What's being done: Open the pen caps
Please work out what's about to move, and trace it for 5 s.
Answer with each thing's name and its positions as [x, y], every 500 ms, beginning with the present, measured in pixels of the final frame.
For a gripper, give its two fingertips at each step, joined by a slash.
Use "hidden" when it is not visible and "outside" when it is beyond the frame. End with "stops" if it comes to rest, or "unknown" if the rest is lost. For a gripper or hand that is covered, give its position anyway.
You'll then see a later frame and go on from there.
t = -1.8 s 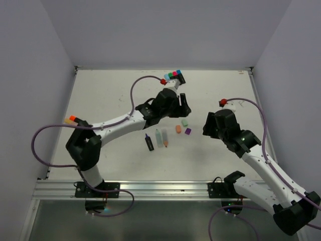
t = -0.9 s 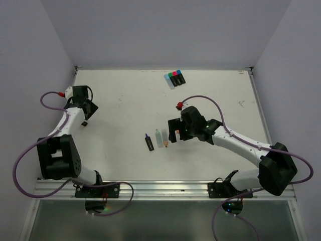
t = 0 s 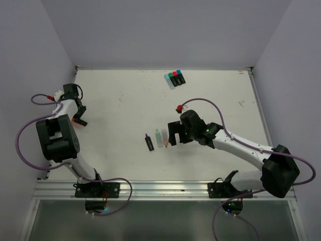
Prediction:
black highlighter with orange tip: [80, 122] [80, 122] [80, 122] [80, 122] [82, 120] [92, 116] [129, 111] [149, 130] [157, 134] stops
bright orange cap: [73, 118] [73, 118] hidden hidden hidden hidden [129, 101] [151, 120] [160, 125] stops
robot's left gripper: [78, 118]/[80, 114] [77, 119]/[80, 116] [76, 121]/[79, 118] [77, 123]/[81, 119] [79, 122]/[81, 120] [92, 113]/[95, 111] [131, 116]/[133, 116] [150, 130]/[152, 131] [156, 133]/[159, 134] [155, 132]/[161, 134] [158, 133]/[163, 135]
robot's right gripper: [169, 141]/[185, 136] [169, 141]/[185, 136] [169, 140]/[185, 136] [169, 140]/[185, 136] [169, 140]/[185, 136] [173, 136]/[189, 132] [164, 124]/[176, 122] [153, 122]/[162, 121] [154, 123]/[159, 122] [157, 124]/[158, 124] [157, 123]/[158, 124]

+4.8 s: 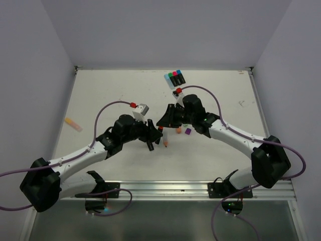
black highlighter with orange tip: [159, 135] [158, 134] [152, 135] [140, 140] [139, 140] [142, 141] stops
bright orange cap: [161, 126] [167, 119] [183, 117] [199, 127] [199, 129] [197, 132] hidden hidden hidden hidden hidden
translucent peach highlighter: [74, 125] [74, 125] [74, 125] [74, 125] [74, 125] [74, 125] [74, 125] hidden [74, 125] [77, 122] [85, 114]
robot's left gripper: [155, 131]/[162, 134] [161, 134]/[163, 135] [152, 142]/[155, 142] [138, 143]/[142, 143] [139, 142]/[143, 141] [138, 142]/[146, 139] [119, 132]/[133, 125] [77, 128]/[88, 118] [66, 132]/[76, 122] [66, 130]/[75, 121] [72, 128]/[76, 124]
robot's right gripper: [157, 124]/[159, 124] [158, 122]/[160, 123] [191, 103]/[192, 104] [197, 125]/[198, 126] [197, 127]/[200, 128] [194, 127]/[201, 130] [174, 133]/[186, 132] [171, 143]/[183, 139] [170, 149]/[181, 144] stops

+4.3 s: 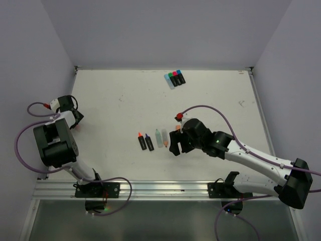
translucent peach highlighter: [73, 125] [82, 117] [91, 109] [109, 99] [150, 128] [154, 132] [154, 133] [154, 134] [155, 134] [156, 135] [147, 135]
yellow-orange cap: hidden hidden hidden [108, 89] [153, 118] [157, 123] [158, 124] [159, 125] [159, 125] [177, 113] [195, 115]
robot's left gripper: [67, 130]/[76, 121] [68, 130]/[76, 123] [74, 126]/[76, 124] [110, 99]/[112, 98] [150, 129]/[152, 130] [153, 132]/[155, 133] [154, 133]/[156, 134] [154, 133]/[156, 134] [152, 135]/[158, 138] [158, 135]/[160, 136] [146, 138]/[149, 138]
robot's right gripper: [170, 149]/[181, 143] [170, 148]/[182, 143] [171, 148]/[186, 142] [176, 135]/[192, 132] [163, 125]/[175, 124] [157, 125]/[166, 126] [155, 124]/[162, 125] [156, 124]/[157, 124] [156, 125]/[158, 125] [161, 122]/[163, 122] [195, 107]/[197, 108]

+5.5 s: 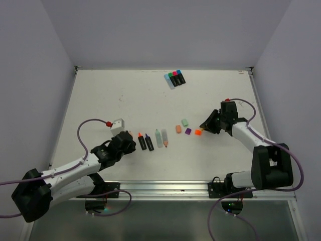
robot's left gripper: [131, 143]/[134, 143] [135, 144]/[138, 143] [134, 144]/[142, 141] [141, 116]/[157, 112] [158, 89]/[172, 86] [157, 85]/[169, 83] [136, 82]/[149, 78] [130, 109]/[143, 103] [132, 110]/[145, 105] [133, 112]/[145, 107] [133, 112]/[145, 108]
robot's right gripper: [201, 126]/[203, 128] [202, 131]/[205, 133] [199, 129]/[205, 133] [200, 124]/[211, 131] [198, 124]/[210, 129] [198, 124]/[210, 128] [180, 94]/[191, 95] [169, 81]/[177, 79] [163, 88]/[169, 85] [164, 86]/[171, 83] [166, 87]/[172, 84]

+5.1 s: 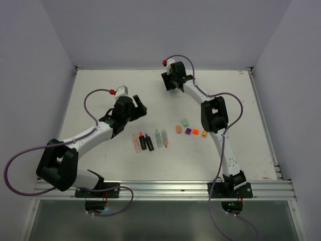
light blue highlighter: hidden hidden [168, 83] [168, 94] [163, 117] [162, 123] [158, 129] [158, 130] [159, 129] [159, 129] [152, 138]
light blue cap: hidden hidden [164, 78] [164, 88] [159, 109] [157, 115] [153, 122] [153, 122] [154, 122] [154, 121] [138, 105]
robot's left gripper: [133, 113]/[146, 108] [133, 114]/[145, 110] [133, 115]/[145, 110] [136, 116]/[147, 112] [143, 116]/[153, 112] [149, 125]/[157, 119] [153, 123]/[159, 117] [154, 121]/[157, 118] [156, 120]/[157, 119] [157, 120]/[158, 119] [135, 100]/[136, 99]
robot's right gripper: [167, 87]/[173, 84] [168, 87]/[173, 85] [168, 88]/[171, 87] [168, 98]/[171, 97] [165, 121]/[168, 119] [165, 130]/[168, 128] [159, 135]/[162, 132] [160, 135]/[162, 133] [160, 135]/[163, 133] [156, 131]/[158, 130] [151, 146]/[153, 143]

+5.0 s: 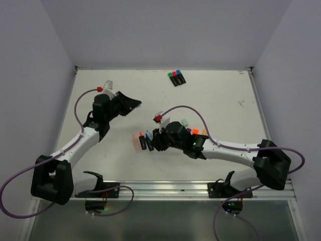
light blue highlighter: [152, 138] [139, 143] [127, 146] stops
light blue cap: [138, 105] hidden hidden hidden hidden [133, 115] [150, 122] [171, 119] [186, 129] [190, 135] [195, 140]
robot's left gripper: [140, 104]/[141, 103] [101, 97]/[103, 95] [99, 106]/[101, 104] [100, 107]/[102, 106] [107, 108]/[109, 106] [134, 113]/[135, 112] [150, 121]/[151, 119] [173, 116]/[175, 115] [187, 129]/[189, 129] [191, 138]/[193, 138] [190, 137]/[197, 138]
robot's right gripper: [151, 143]/[153, 140] [137, 148]/[139, 146] [125, 150]/[128, 148] [125, 148]/[130, 145] [128, 146]/[134, 142] [142, 133]/[150, 128] [148, 131]/[157, 127] [192, 129]/[202, 129] [202, 133]/[212, 134] stops

